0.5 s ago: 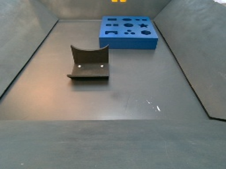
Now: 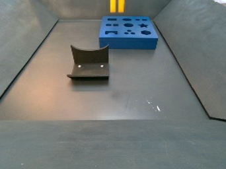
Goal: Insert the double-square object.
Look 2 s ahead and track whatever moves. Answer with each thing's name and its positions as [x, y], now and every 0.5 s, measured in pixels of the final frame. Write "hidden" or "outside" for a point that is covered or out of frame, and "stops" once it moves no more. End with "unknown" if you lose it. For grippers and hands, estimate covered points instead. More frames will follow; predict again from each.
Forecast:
yellow double-square peg: [117, 6] [114, 8] [111, 10] [111, 10] [112, 11]

